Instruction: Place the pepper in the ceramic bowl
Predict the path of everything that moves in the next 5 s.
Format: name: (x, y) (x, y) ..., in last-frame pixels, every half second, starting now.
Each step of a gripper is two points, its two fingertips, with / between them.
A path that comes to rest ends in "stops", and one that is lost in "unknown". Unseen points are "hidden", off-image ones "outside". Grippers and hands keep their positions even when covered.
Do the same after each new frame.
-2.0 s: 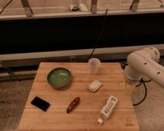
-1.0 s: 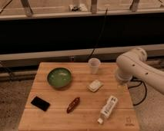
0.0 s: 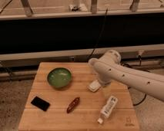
robot's right gripper: (105, 95)/(97, 78) (101, 97)/(91, 80) (97, 97)/(85, 82) (93, 98)/(79, 84) (90, 99)/(74, 88) (87, 101)/(71, 92) (85, 103)/(68, 96) (84, 107)/(67, 101) (83, 109)/(65, 105) (82, 110)/(64, 107) (82, 111)/(64, 108)

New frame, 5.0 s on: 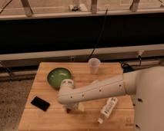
dark red pepper: (74, 105) (74, 105) (74, 105) (74, 105) (76, 105) (79, 102) (81, 97) (81, 91) (78, 84) (74, 80) (70, 77)
robot's right gripper: (82, 111)/(64, 108) (82, 112)/(64, 109) (82, 113)/(64, 110) (79, 113)/(67, 111) (74, 113)/(72, 113) (75, 109)/(74, 109) (78, 104)/(77, 104) (78, 98)/(77, 98) (76, 93)/(75, 93) (72, 88)/(71, 88) (69, 85)/(68, 85)

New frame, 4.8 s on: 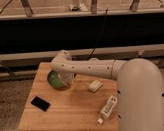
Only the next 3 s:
dark red pepper: (71, 78) (69, 76) (67, 75) (66, 73) (66, 72) (65, 71) (58, 75)
robot's right gripper: (70, 86)/(69, 86) (67, 84)/(66, 83) (66, 82)/(65, 82) (66, 81)/(64, 81) (68, 80)/(61, 80) (72, 79)/(56, 79) (72, 79)/(55, 79)

